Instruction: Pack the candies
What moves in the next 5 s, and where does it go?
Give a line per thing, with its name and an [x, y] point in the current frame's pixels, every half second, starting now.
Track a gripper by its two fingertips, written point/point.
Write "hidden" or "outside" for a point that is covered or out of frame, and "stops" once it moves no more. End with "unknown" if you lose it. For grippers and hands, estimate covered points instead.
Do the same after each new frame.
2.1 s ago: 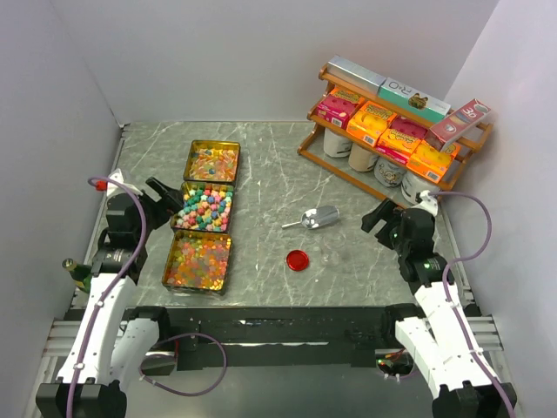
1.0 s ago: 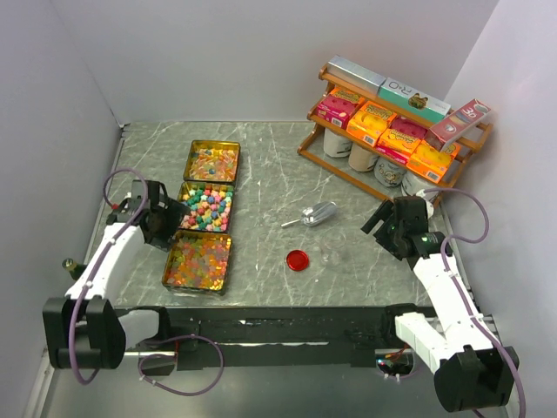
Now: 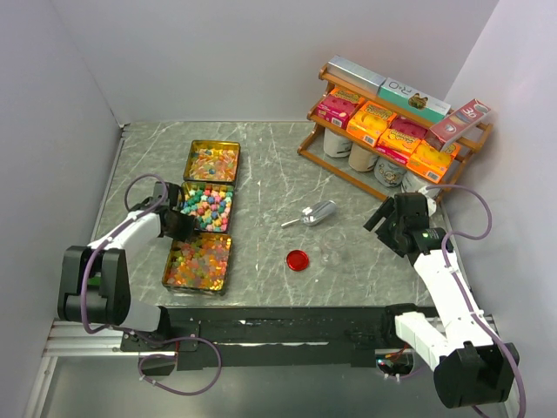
gold tin of orange gummy candies: [198, 262] [205, 264] [230, 266] [251, 267] stops
gold tin of multicolour star candies: [205, 208] [220, 210] [240, 211] [254, 212] stops
gold tin of pastel candies: [212, 163] [212, 163] [213, 163] [213, 163] [213, 163] [213, 163] [213, 163] [214, 162] [215, 156] [235, 158] [259, 163]
robot's left gripper: [197, 236]/[200, 230] [207, 234]/[207, 234] [233, 234]/[233, 233] [250, 242]/[252, 234] [249, 238]/[257, 211] [234, 216]/[250, 191] [165, 175]/[181, 159] [177, 178]/[187, 172] [191, 172]/[193, 171] [215, 172]/[217, 172] [232, 174]/[235, 173]
robot's right gripper: [368, 225]/[389, 242] [370, 227]/[391, 243] [370, 227]/[391, 243] [368, 228]/[388, 243] [366, 228]/[386, 243] [364, 225]/[385, 241] [357, 222]/[377, 237] [356, 224]/[375, 239] [356, 226]/[374, 239] [354, 226]/[372, 239] [352, 227]/[370, 240]

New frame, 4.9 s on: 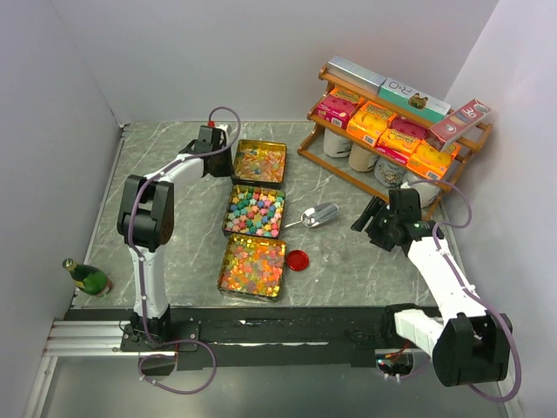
metal scoop: [316, 215] [316, 215] [314, 213] [312, 212] [319, 195] [301, 210] [297, 235] [296, 241] [288, 215] [269, 168] [259, 156]
robot's left gripper: [233, 174]/[234, 174] [227, 162]/[241, 160] [202, 126]/[225, 119] [150, 132]/[175, 115] [168, 132]/[192, 122] [250, 153]/[267, 160] [289, 203]/[298, 216] [300, 232]/[301, 234] [294, 214]/[295, 214] [269, 168]/[270, 167] [256, 164]/[256, 164]
robot's right gripper: [353, 227]/[371, 240] [345, 221]/[361, 232] [330, 209]/[344, 219] [326, 211]/[326, 211] [332, 194]/[332, 194] [317, 188]/[317, 188] [304, 221]/[304, 221] [306, 221]/[306, 221] [314, 210]/[332, 207] [310, 196]/[333, 194] [289, 191]/[310, 187]

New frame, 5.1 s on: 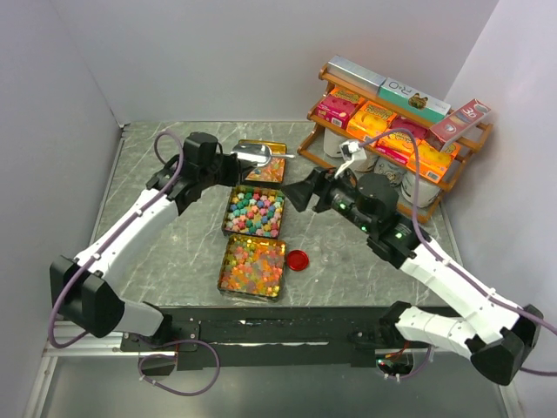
metal scoop: [258, 155] [257, 155] [258, 161] [261, 166] [270, 180] [281, 215] [275, 237] [272, 237] [270, 233] [268, 235] [268, 254]
robot's left gripper: [255, 164]/[255, 163] [256, 167]/[256, 167] [257, 171]/[257, 170] [260, 174]/[259, 171] [249, 194]/[258, 166] [222, 225]/[241, 213] [218, 242]/[237, 234] [221, 244]/[241, 236] [250, 228]/[261, 228] [261, 237]/[261, 237] [260, 268]/[261, 268]
robot's right gripper: [283, 186]/[304, 182] [262, 171]/[283, 168] [264, 153]/[284, 153] [266, 151]/[269, 151] [288, 153]/[291, 153] [284, 209]/[286, 208] [277, 221]/[279, 220] [275, 224]/[276, 223] [268, 205]/[269, 204] [287, 215]/[306, 207] [295, 251]/[305, 227]

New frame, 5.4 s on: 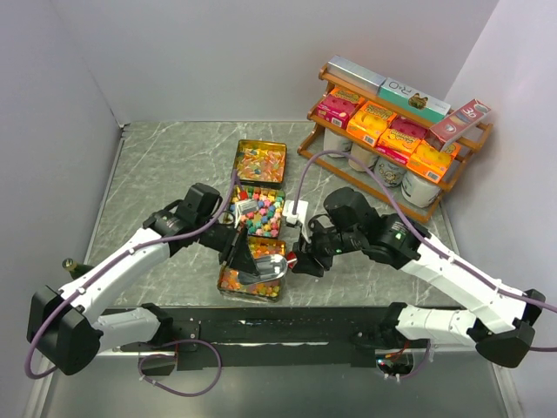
metal scoop: [267, 269] [266, 270] [274, 264] [278, 270] [274, 275] [267, 274] [254, 271] [247, 266] [248, 263] [256, 266] [251, 263]
robot's left gripper: [259, 273]/[259, 274] [259, 273]/[259, 274] [232, 233]/[250, 236] [216, 249]/[232, 245] [223, 256]/[230, 254] [226, 258]/[227, 257] stops
robot's right gripper: [292, 269]/[295, 255] [290, 271]/[290, 270] [296, 264]/[297, 262] [296, 279]/[296, 278] [287, 279]/[288, 279] [280, 277]/[281, 277] [267, 278]/[268, 277] [267, 285]/[268, 284] [266, 284]/[268, 284] [275, 288]/[276, 288] [269, 288]/[270, 287]

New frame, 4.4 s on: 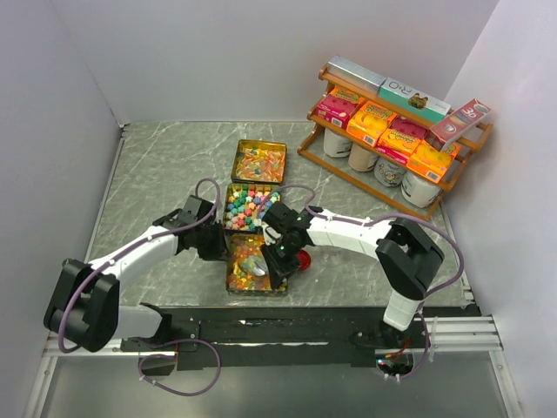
metal scoop: [257, 266] [252, 264] [248, 258] [247, 254] [251, 254] [255, 251] [257, 249] [268, 242] [305, 242] [339, 251] [343, 255]
robot's left gripper: [229, 258]/[230, 257] [228, 258]/[230, 258] [230, 258]/[231, 257] [230, 258]/[231, 257] [230, 258]/[231, 258] [232, 249]/[235, 248] [233, 247]/[235, 247] [231, 227]/[238, 226] [248, 221]/[266, 222] [296, 231]/[318, 244] [312, 233]/[336, 249]
robot's right gripper: [273, 287]/[275, 286] [270, 288]/[271, 288] [266, 283]/[268, 282] [265, 282]/[267, 281] [268, 282]/[270, 281] [276, 278]/[278, 277] [278, 277]/[280, 276] [286, 272]/[288, 271] [320, 277]/[322, 276] [344, 291]/[346, 291] [345, 293]/[347, 293]

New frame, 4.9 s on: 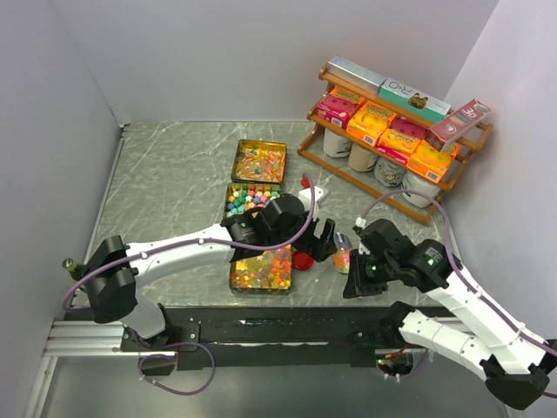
metal scoop: [343, 255] [344, 254] [345, 254] [344, 255] [343, 256] [343, 254] [342, 251] [342, 248] [341, 243] [336, 238] [317, 241]
robot's left gripper: [313, 233]/[336, 249] [314, 232]/[337, 248] [317, 232]/[340, 248] [316, 235]/[339, 250] [315, 235]/[338, 250] [314, 234]/[338, 249] [314, 234]/[337, 248] [317, 232]/[340, 246] [318, 231]/[342, 245] [306, 221]/[330, 233] [274, 204]/[300, 211]
robot's right gripper: [345, 294]/[347, 294] [344, 292]/[346, 292] [344, 289]/[346, 289] [341, 286]/[344, 287] [339, 282]/[341, 283] [338, 277]/[340, 278] [338, 268]/[340, 270] [340, 260]/[342, 262] [342, 258]/[344, 260] [343, 259]/[345, 260] [328, 260]/[330, 260]

